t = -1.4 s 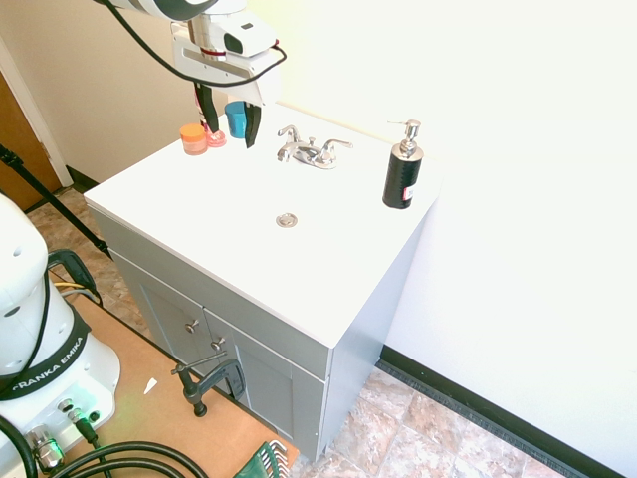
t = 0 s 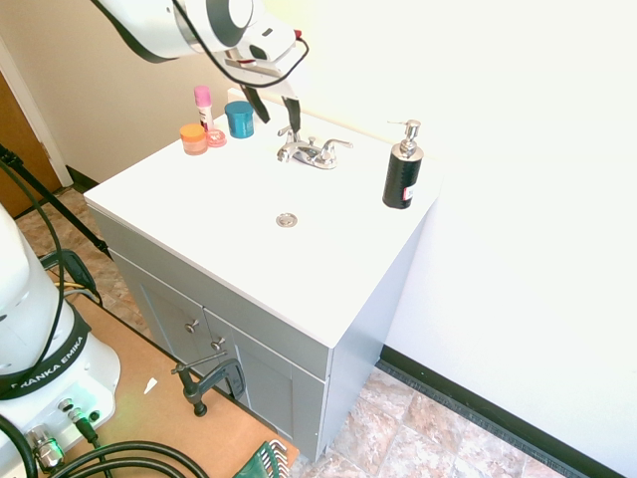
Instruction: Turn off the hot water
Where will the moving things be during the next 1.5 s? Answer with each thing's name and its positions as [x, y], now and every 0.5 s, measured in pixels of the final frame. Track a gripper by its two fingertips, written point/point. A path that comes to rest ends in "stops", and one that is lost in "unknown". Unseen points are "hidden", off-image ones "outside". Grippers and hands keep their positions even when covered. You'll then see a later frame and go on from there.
robot gripper: [267, 122]/[296, 132] [289, 139]/[315, 146] [280, 136]/[307, 142] [277, 128]/[303, 136]

